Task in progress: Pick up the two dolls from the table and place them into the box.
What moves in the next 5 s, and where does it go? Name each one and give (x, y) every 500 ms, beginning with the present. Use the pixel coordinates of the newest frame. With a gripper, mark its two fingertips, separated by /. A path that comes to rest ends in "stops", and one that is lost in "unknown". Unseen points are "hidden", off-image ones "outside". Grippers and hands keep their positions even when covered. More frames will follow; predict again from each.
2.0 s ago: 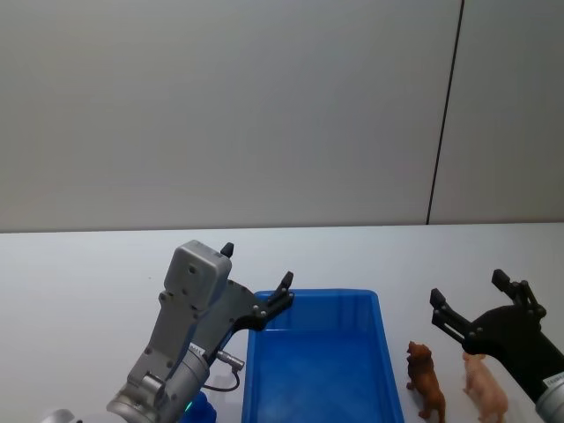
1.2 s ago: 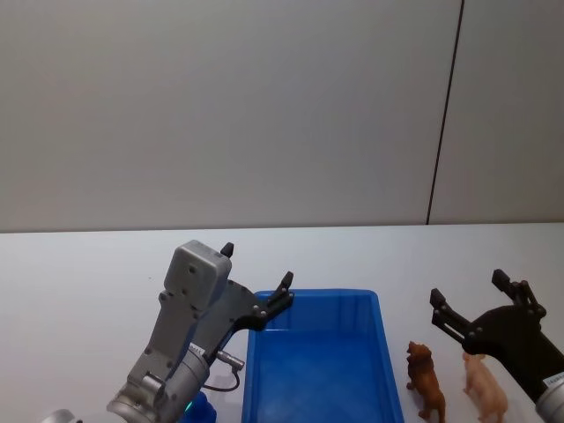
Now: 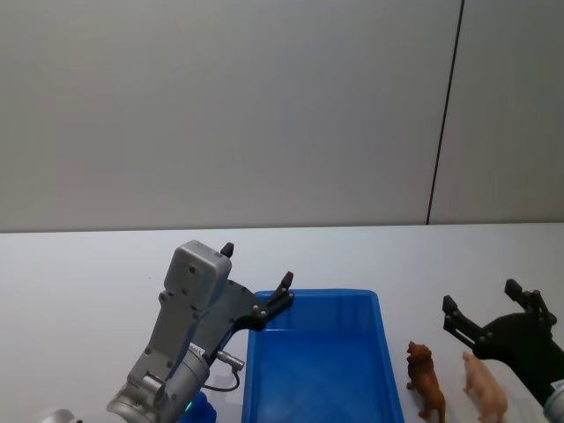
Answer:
pink toy pig: (485, 388) (485, 388) (485, 388) (485, 388) (485, 388) (479, 356) (448, 325) (367, 353) (313, 387) (304, 390) (304, 390)
robot's right gripper: (447, 303)/(506, 286) (460, 330)/(518, 317) (463, 366)/(521, 353) (460, 391)/(512, 380) (468, 399)/(495, 393) (472, 377)/(494, 371) (440, 338)/(461, 330) (378, 328)/(400, 316) (338, 342)/(382, 317) (354, 342)/(404, 317) (394, 346)/(449, 325)

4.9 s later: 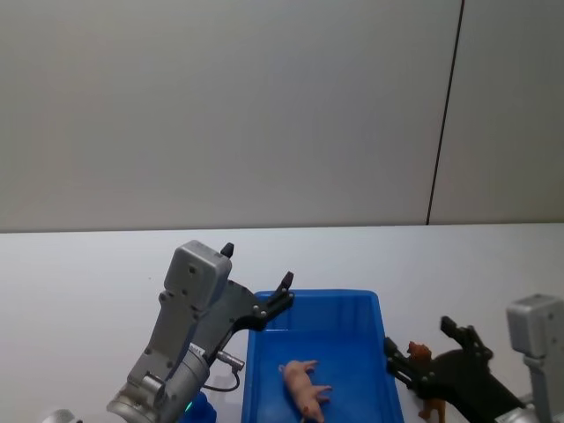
pink toy pig: (304, 390) (304, 390) (304, 390) (304, 390) (304, 390) (304, 390) (304, 390) (301, 390) (297, 390) stops
brown toy lion: (426, 381) (426, 381) (426, 381) (425, 381) (423, 380) (424, 360) (405, 317) (374, 310) (347, 330) (320, 351) (320, 351)
robot's right gripper: (388, 344)/(443, 323) (414, 360)/(471, 341) (416, 381)/(471, 364) (403, 392)/(451, 376) (406, 394)/(431, 385) (419, 377)/(437, 372) (401, 329)/(419, 322) (355, 302)/(382, 290) (349, 303)/(398, 282) (390, 301)/(445, 283) (413, 304)/(471, 289)

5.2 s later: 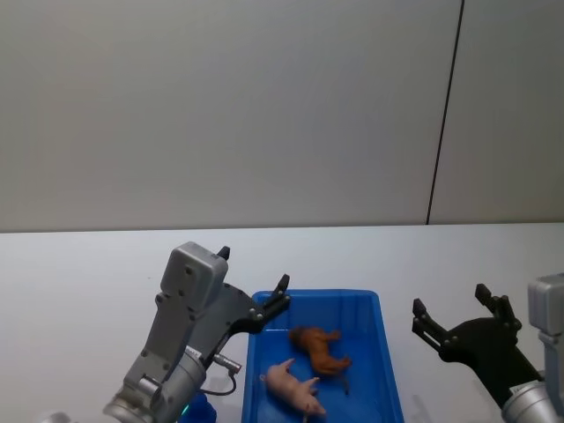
small blue toy figure: (197, 411) (197, 411) (197, 411) (197, 411) (197, 411) (197, 411) (199, 394) (201, 377) (214, 352) hidden hidden
robot's left gripper: (225, 252)/(281, 279) (197, 280)/(254, 302) (169, 320)/(225, 336) (157, 351)/(212, 366) (159, 374)/(212, 389) (173, 390)/(213, 403) (188, 392)/(204, 398) (195, 367)/(207, 371) (220, 328)/(229, 332) (274, 300)/(296, 313) (294, 284)/(338, 314)

